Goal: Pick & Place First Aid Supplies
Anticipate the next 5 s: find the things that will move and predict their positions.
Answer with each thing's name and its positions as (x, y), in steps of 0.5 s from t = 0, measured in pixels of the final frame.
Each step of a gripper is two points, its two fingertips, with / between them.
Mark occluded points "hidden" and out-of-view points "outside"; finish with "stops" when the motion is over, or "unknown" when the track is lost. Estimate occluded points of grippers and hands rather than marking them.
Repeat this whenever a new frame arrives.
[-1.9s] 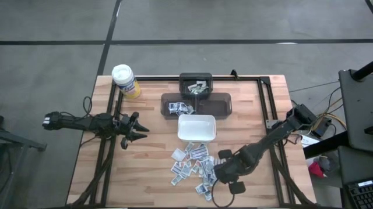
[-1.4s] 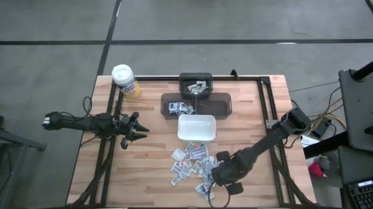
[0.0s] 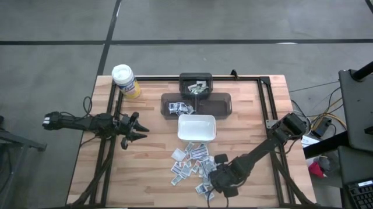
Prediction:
white and blue wipe packet: (207, 181) (207, 181) (207, 181) (207, 181) (207, 181) (207, 180) (206, 179) (204, 177) (187, 145) (179, 113) (178, 106)
robot's right gripper: (220, 181)/(219, 175) (220, 180)/(218, 175) (221, 179)/(220, 174) (221, 179)/(220, 174) (220, 178)/(220, 175) (220, 179)/(220, 178) (221, 179)/(221, 179) (212, 178)/(212, 177) (189, 144)/(189, 144) (184, 100)/(184, 100) (182, 99)/(182, 99)

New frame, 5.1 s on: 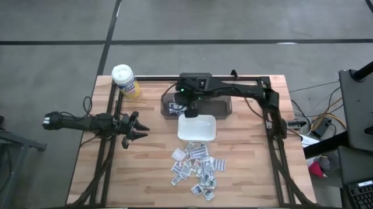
robot's right gripper: (181, 102)/(181, 102) (185, 103)/(185, 103) (186, 102)/(186, 102) (187, 103)/(186, 101) (192, 112)/(192, 110) (210, 137)/(209, 135) (220, 176)/(219, 174) (217, 187)/(216, 185) (213, 194)/(213, 189) (212, 192)/(212, 187) (213, 191)/(212, 186)

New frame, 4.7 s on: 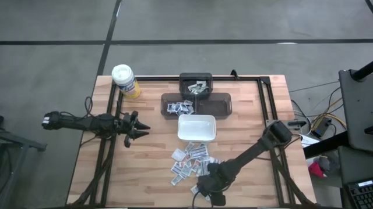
white and blue wipe packet: hidden hidden hidden hidden hidden hidden hidden (204, 174) (195, 155) (184, 131) (179, 104)
robot's right gripper: (213, 192)/(212, 186) (213, 190)/(213, 186) (214, 187)/(214, 186) (217, 185)/(217, 185) (222, 181)/(222, 181) (223, 182)/(223, 182) (223, 183)/(223, 183) (210, 184)/(210, 184) (200, 170)/(200, 169) (188, 147)/(188, 147) (177, 96)/(177, 96)

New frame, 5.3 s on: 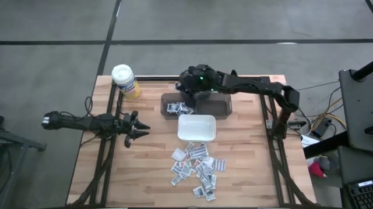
white and blue wipe packet: (178, 85) hidden (178, 104) (177, 107) stops
robot's right gripper: (177, 89)/(177, 89) (181, 96)/(181, 96) (183, 104)/(183, 104) (184, 106)/(184, 106) (184, 107)/(184, 105) (189, 108)/(189, 104) (204, 122)/(204, 119) (216, 134)/(216, 132) (224, 137)/(224, 136) (229, 132)/(229, 130) (233, 127)/(233, 125)

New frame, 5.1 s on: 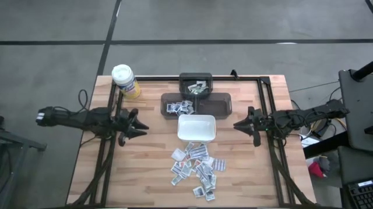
robot's left gripper: (151, 129)/(149, 134) (161, 138)/(161, 143) (176, 156)/(177, 161) (182, 164)/(184, 169) (181, 166)/(184, 170) (185, 162)/(189, 165) (185, 165)/(189, 168) (184, 166)/(188, 169) (183, 167)/(187, 170) stops
robot's right gripper: (233, 127)/(233, 126) (237, 131)/(236, 129) (240, 132)/(239, 130) (241, 135)/(240, 133) (239, 139)/(238, 136) stops

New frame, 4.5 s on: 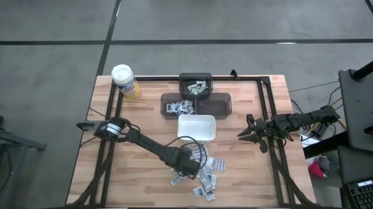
robot's left gripper: (182, 167)/(186, 170) (182, 167)/(184, 169) (184, 168)/(184, 168) (189, 168)/(189, 168) (190, 170)/(190, 170) (188, 171)/(188, 171) (186, 167)/(189, 170) (187, 169)/(191, 171) (188, 169)/(189, 171) (189, 170)/(189, 170) (192, 170)/(192, 170)

